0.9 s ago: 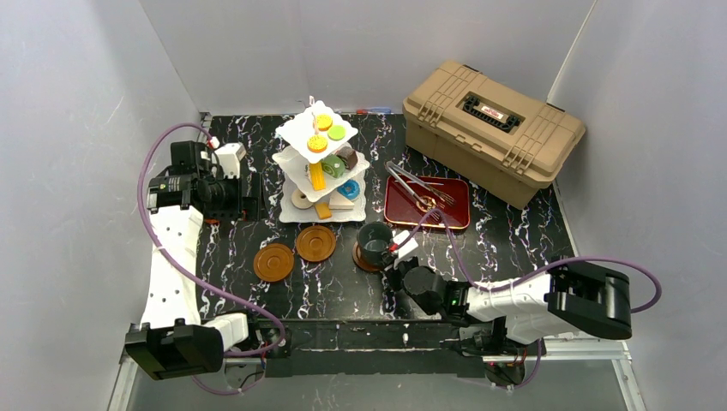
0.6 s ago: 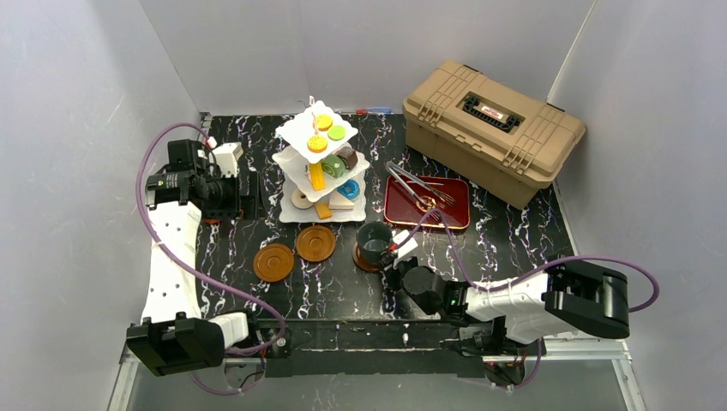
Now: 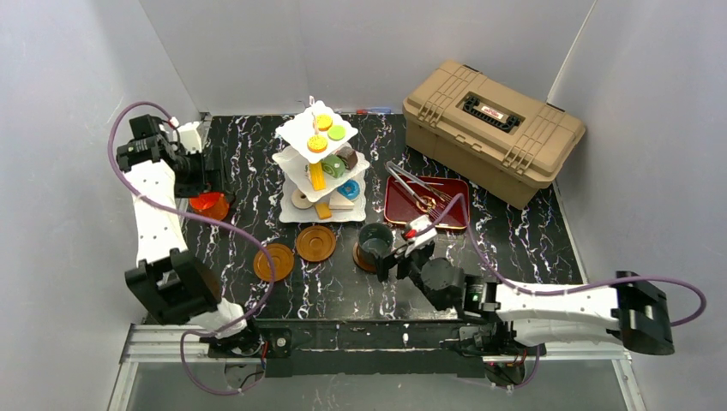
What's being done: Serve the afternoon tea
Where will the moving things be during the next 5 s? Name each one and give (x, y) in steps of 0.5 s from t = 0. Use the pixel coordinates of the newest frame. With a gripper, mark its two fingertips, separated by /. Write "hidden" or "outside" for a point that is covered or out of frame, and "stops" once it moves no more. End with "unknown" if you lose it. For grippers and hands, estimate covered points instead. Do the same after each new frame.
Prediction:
orange cup: (209, 204) (209, 204) (219, 206) (233, 209) (248, 213) (259, 224) (263, 230) (290, 243) (306, 237) (312, 235) (312, 235)
robot's left gripper: (199, 195)/(231, 191) (177, 198)/(206, 193) (195, 207)/(204, 205) (205, 205)/(207, 205) (232, 210)/(233, 210) (247, 219)/(248, 219) (251, 223)/(252, 224) (245, 210)/(273, 215) (226, 203)/(256, 203) stops
robot's right gripper: (370, 250)/(400, 234) (356, 253)/(385, 234) (337, 256)/(365, 235) (321, 259)/(347, 235) (272, 257)/(291, 228) (268, 252)/(282, 225) (282, 242)/(284, 238) (308, 254)/(310, 250) (324, 247)/(327, 244) stops

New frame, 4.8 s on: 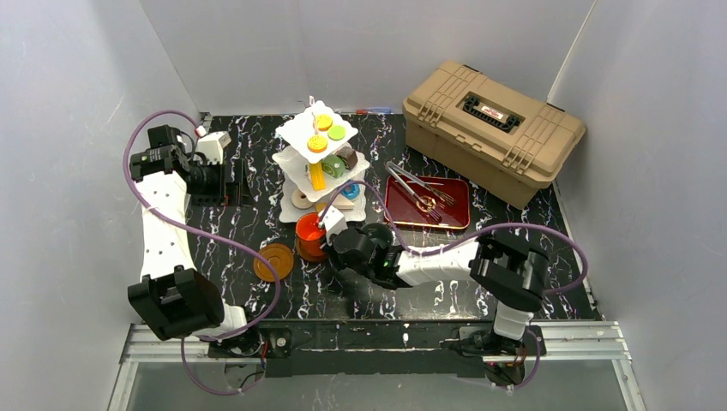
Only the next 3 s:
robot's left gripper: (225, 204)/(255, 204) (227, 206)/(257, 204) (232, 209)/(261, 207) (248, 221)/(275, 221) (259, 213)/(286, 215) (253, 211)/(281, 212) (258, 202)/(286, 205)
robot's right gripper: (324, 248)/(327, 246) (321, 252)/(326, 248) (313, 255)/(337, 234) (373, 208)/(404, 196) (493, 214)/(525, 223) (486, 208)/(516, 216) (483, 203)/(513, 209)

